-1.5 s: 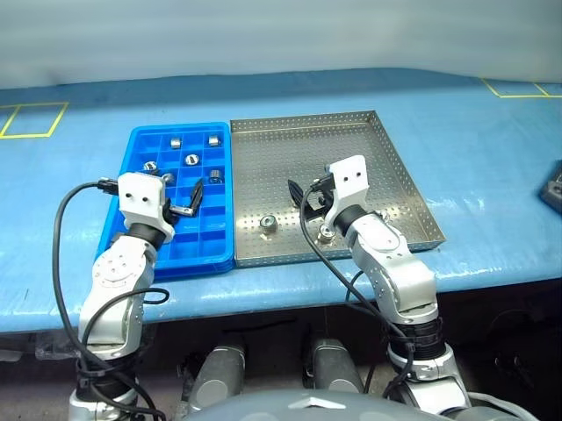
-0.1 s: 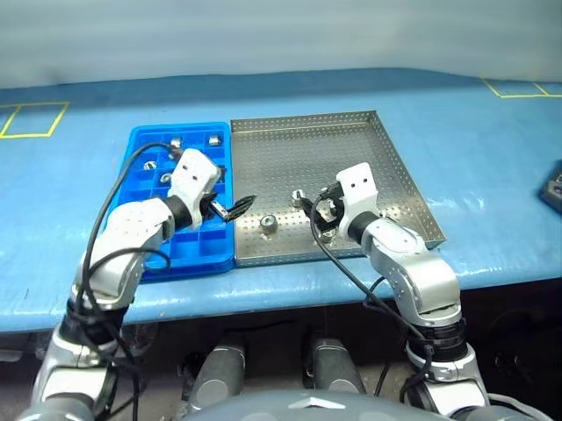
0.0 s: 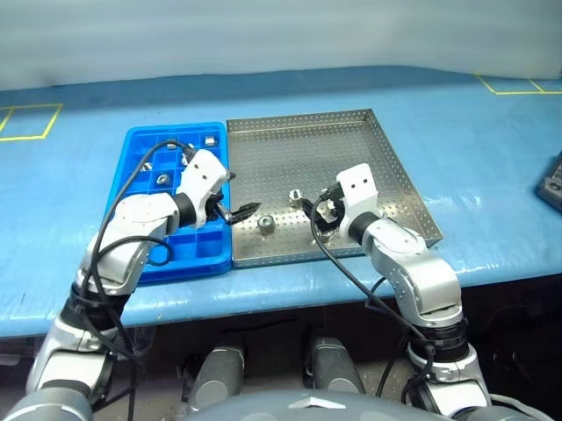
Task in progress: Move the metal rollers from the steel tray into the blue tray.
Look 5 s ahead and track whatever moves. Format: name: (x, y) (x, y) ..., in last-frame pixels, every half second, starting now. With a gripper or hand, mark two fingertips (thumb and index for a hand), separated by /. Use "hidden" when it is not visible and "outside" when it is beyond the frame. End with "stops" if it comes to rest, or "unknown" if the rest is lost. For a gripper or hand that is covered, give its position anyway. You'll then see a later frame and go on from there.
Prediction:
metal roller: (266, 225) (261, 228) (256, 231) (205, 169) (133, 191) hidden hidden (120, 214) hidden hidden hidden
metal roller: (295, 198) (290, 198) (285, 197) (287, 196) (298, 197) (296, 197) (288, 196) (280, 196) (227, 197) (162, 200) (151, 213)
metal roller: (325, 234) (320, 233) (314, 232) (315, 232) hidden (323, 234) (317, 231) (311, 228) hidden hidden hidden
metal roller: (335, 207) hidden hidden hidden hidden hidden hidden (321, 201) (330, 203) (341, 206) (340, 206)
metal roller: hidden hidden (342, 175) (343, 175) (355, 179) (353, 178) (344, 176) (335, 174) (345, 176) (358, 180) (356, 180)
metal roller: (378, 218) (372, 214) (367, 211) (368, 212) (379, 218) (377, 217) hidden hidden hidden (384, 220) hidden
left gripper: (234, 175)/(261, 203) (245, 198)/(262, 220) (256, 222)/(263, 237) (203, 161)/(217, 169) (126, 185)/(141, 186) (139, 149)/(180, 153) (207, 169)/(236, 178) (276, 189)/(292, 204) (221, 192)/(236, 201) (154, 196)/(172, 200) (172, 187)/(198, 195)
right gripper: (299, 199)/(339, 183) (295, 202)/(336, 186) (292, 205)/(333, 189) (282, 198)/(322, 182) (264, 193)/(299, 171) (275, 196)/(311, 174) (288, 205)/(324, 186) (301, 215)/(337, 197) (283, 213)/(318, 194) (261, 212)/(293, 190) (271, 213)/(305, 193)

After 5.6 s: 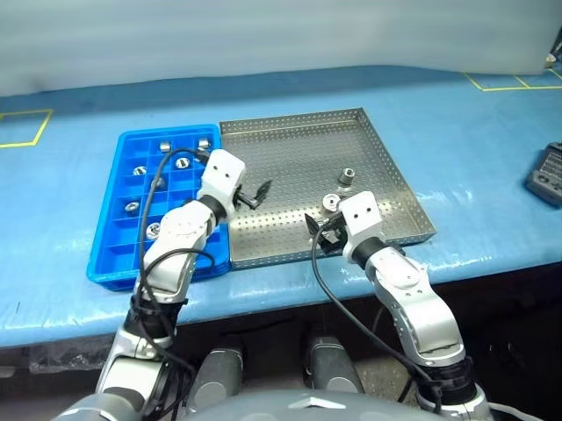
metal roller: (132, 208) (125, 211) (121, 214) (118, 216) (128, 210) (141, 203) (146, 200) (146, 201) hidden hidden (141, 202)
metal roller: (154, 231) (149, 235) (145, 237) (142, 239) (151, 233) (163, 227) (168, 224) (169, 223) hidden hidden hidden
metal roller: (320, 232) (313, 228) (309, 225) (304, 222) (231, 223) (153, 232) (124, 241) hidden (120, 262) stops
metal roller: (331, 203) (325, 202) (322, 201) (320, 201) (328, 203) (339, 206) (344, 207) (342, 207) (335, 205) hidden hidden
metal roller: (347, 177) (341, 175) (337, 174) (334, 173) (343, 176) (355, 179) (361, 181) (358, 180) (352, 177) (351, 178) (357, 180)
left gripper: (231, 161)/(271, 181) (266, 180)/(295, 200) (282, 197)/(303, 214) (299, 214)/(311, 228) (224, 216)/(240, 225) (144, 226)/(163, 229) (117, 221)/(146, 222) (134, 189)/(180, 191) (185, 176)/(231, 186) (190, 184)/(234, 194) (160, 198)/(208, 204)
right gripper: (305, 213)/(343, 199) (311, 214)/(350, 200) (313, 215)/(352, 201) (315, 216)/(354, 202) (287, 218)/(323, 200) (257, 223)/(288, 199) (253, 219)/(286, 197) (281, 204)/(321, 193) (315, 199)/(356, 196) (315, 200)/(346, 197) (282, 189)/(299, 184)

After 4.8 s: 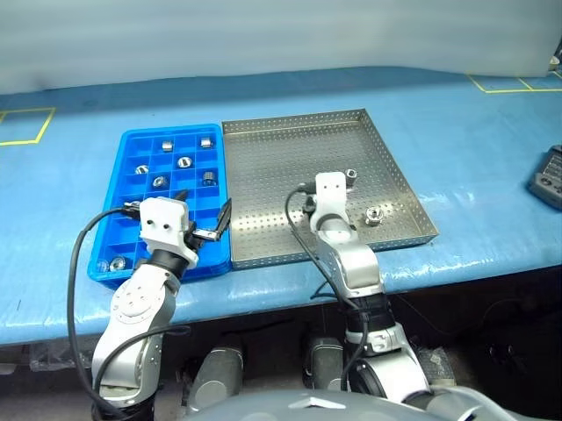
metal roller: (133, 206) (153, 196) (171, 190) (190, 183) (174, 189) (146, 201) (129, 208) (130, 207) (131, 207) (130, 207) (137, 204)
metal roller: hidden (175, 220) (191, 215) (207, 209) hidden hidden hidden hidden hidden hidden hidden
metal roller: (118, 264) hidden hidden (167, 232) (151, 242) (127, 257) (112, 267) (114, 266) (114, 266) (115, 266) (121, 261)
metal roller: hidden hidden hidden (240, 190) hidden hidden (181, 205) (182, 202) (183, 203) (183, 204) (189, 202)
metal roller: (350, 178) (369, 184) (388, 192) (407, 200) hidden hidden hidden (292, 175) (291, 178) (290, 178) (296, 180)
metal roller: (373, 216) (392, 225) (409, 236) (427, 247) (413, 239) (386, 225) (371, 216) (373, 216) (373, 217) (372, 217) (378, 220)
left gripper: (187, 189)/(231, 198) (119, 210)/(173, 213) (120, 215)/(172, 215) (120, 220)/(171, 217) (137, 209)/(186, 209) (156, 204)/(203, 206) (166, 203)/(211, 206) (166, 205)/(210, 208) stops
right gripper: (311, 196)/(329, 192) (239, 178)/(253, 171) (231, 180)/(254, 170) (224, 181)/(256, 169) (254, 168)/(290, 162) (299, 165)/(336, 166) (324, 168)/(362, 172) (322, 172)/(360, 176) (321, 173)/(359, 176) (303, 160)/(342, 163) (284, 171)/(323, 168)
human hand: outside outside outside outside outside outside (354, 168)/(347, 161) (311, 177)/(296, 174) (349, 128)/(343, 122) (530, 324)/(523, 318) outside

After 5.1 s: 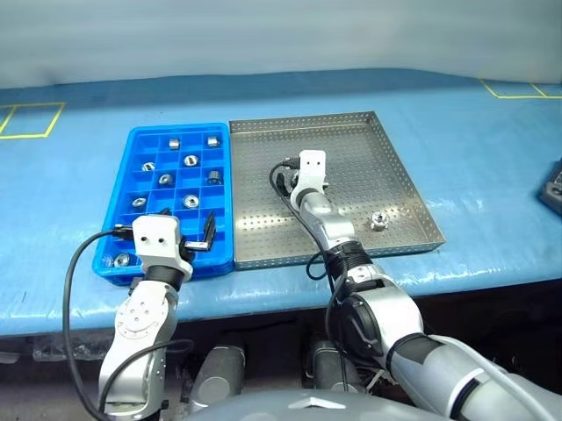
metal roller: (139, 203) (139, 203) (148, 198) (152, 196) (149, 198) (137, 204) (130, 207) stops
metal roller: (191, 202) (191, 202) (198, 199) (202, 198) (200, 199) (189, 202) (183, 204) stops
metal roller: (298, 180) (291, 173) (216, 183) (224, 207) (221, 219) (213, 221) stops
metal roller: (379, 220) (380, 221) (386, 224) (390, 226) (392, 226) hidden hidden hidden (306, 190) (269, 186) (271, 188)
left gripper: (168, 208)/(212, 211) (166, 207)/(211, 210) (128, 217)/(177, 210) (135, 216)/(183, 213) (144, 211)/(191, 211) (158, 207)/(203, 208) (168, 205)/(211, 207) (172, 204)/(214, 207) (173, 203)/(215, 207) (173, 204)/(215, 208) (168, 209)/(212, 212)
right gripper: (280, 173)/(320, 169) (283, 170)/(300, 168) (210, 190)/(225, 178) (211, 208)/(238, 194) (247, 201)/(282, 188) (308, 196)/(351, 192) (350, 199)/(400, 200) (352, 203)/(402, 203) (350, 203)/(398, 203) (345, 204)/(393, 203) (326, 198)/(373, 195)
human hand: outside outside outside outside outside outside (386, 189)/(378, 178) (347, 206)/(338, 192) (284, 188)/(285, 177) (300, 191)/(297, 177) (448, 178)/(443, 165)

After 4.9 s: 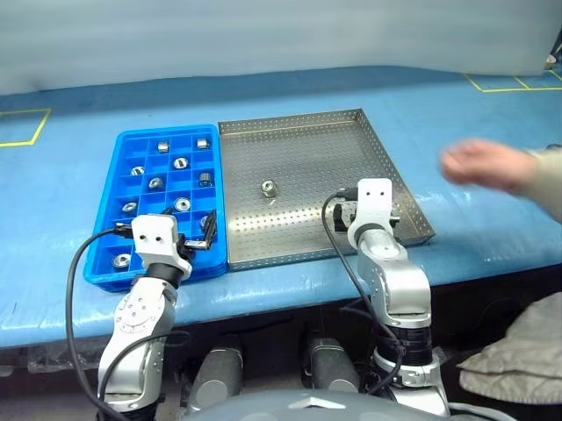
metal roller: (129, 208) (140, 202) (146, 199) (147, 199) (153, 197) (162, 192) (163, 192) (150, 197) (135, 205) (129, 208) (129, 208)
metal roller: hidden (165, 225) (169, 222) (170, 223) (175, 220) (183, 217) (184, 217) (172, 221) hidden hidden hidden
metal roller: (121, 261) hidden hidden hidden hidden (150, 242) (152, 241) hidden (121, 261) stops
metal roller: (182, 204) (192, 201) (198, 199) (198, 199) (203, 197) (212, 196) (213, 196) (200, 198) (187, 203) (182, 204) (182, 204)
metal roller: (207, 222) (217, 220) (222, 219) (222, 218) hidden hidden hidden (224, 220) (212, 225) (205, 227) (304, 189)
metal roller: (269, 189) (280, 186) (284, 186) (284, 185) (241, 191) (202, 220) (205, 240) (193, 244) hidden hidden hidden
left gripper: (171, 207)/(215, 210) (157, 219)/(201, 219) (152, 221)/(196, 220) (152, 220)/(197, 219) (131, 232)/(181, 229) (123, 251)/(176, 247) (139, 242)/(189, 242) (160, 210)/(205, 219) (175, 207)/(217, 220) (182, 208)/(224, 220) (183, 211)/(224, 224)
right gripper: (338, 204)/(385, 202) (278, 174)/(322, 167) (265, 174)/(306, 164) (276, 178)/(297, 174) (236, 191)/(251, 184) (197, 226)/(211, 215) (182, 248)/(216, 226) (227, 219)/(262, 197) (261, 222)/(294, 205) (275, 224)/(307, 208) (272, 225)/(305, 210)
human hand: (448, 178)/(443, 165) outside outside outside outside outside (544, 375)/(537, 361) (231, 128)/(228, 120) (214, 201)/(199, 188) (205, 229)/(194, 221) (300, 183)/(299, 177)

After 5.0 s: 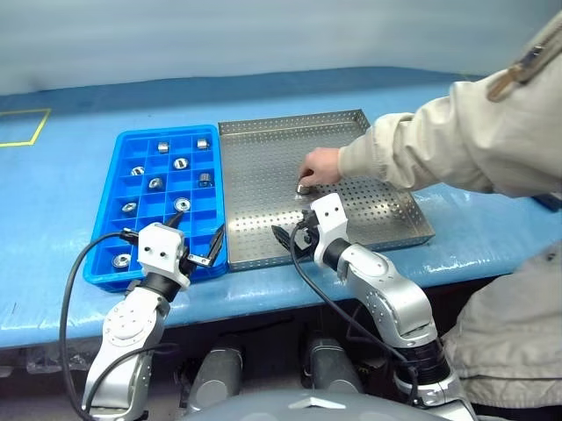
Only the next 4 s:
metal roller: (129, 208) (128, 208) (128, 208) (128, 208) (131, 207) (138, 203) (145, 200) hidden hidden
metal roller: hidden hidden hidden hidden (155, 230) (162, 227) (168, 223) hidden hidden
metal roller: (182, 204) (181, 205) (181, 205) (181, 205) (184, 204) (190, 202) (196, 200) (190, 202) (182, 205)
metal roller: (304, 189) (303, 188) (304, 186) (279, 180) (234, 172) (227, 195) (220, 218) (213, 221) (209, 222)
metal roller: hidden hidden hidden hidden (177, 248) (183, 247) (189, 245) hidden hidden
left gripper: (183, 211)/(224, 224) (183, 211)/(224, 224) (187, 211)/(229, 222) (185, 214)/(227, 225) (171, 219)/(215, 228) (161, 216)/(206, 224) (150, 214)/(197, 220) (152, 199)/(198, 206) (164, 186)/(207, 194)
right gripper: (272, 225)/(305, 210) (279, 211)/(316, 198) (290, 178)/(330, 175) (269, 174)/(298, 170) (226, 178)/(241, 167) (218, 192)/(241, 178) (211, 206)/(240, 190) (237, 213)/(268, 195) (267, 226)/(296, 205)
human hand: (300, 183)/(299, 177) (478, 277)/(472, 262) outside outside outside outside outside outside outside

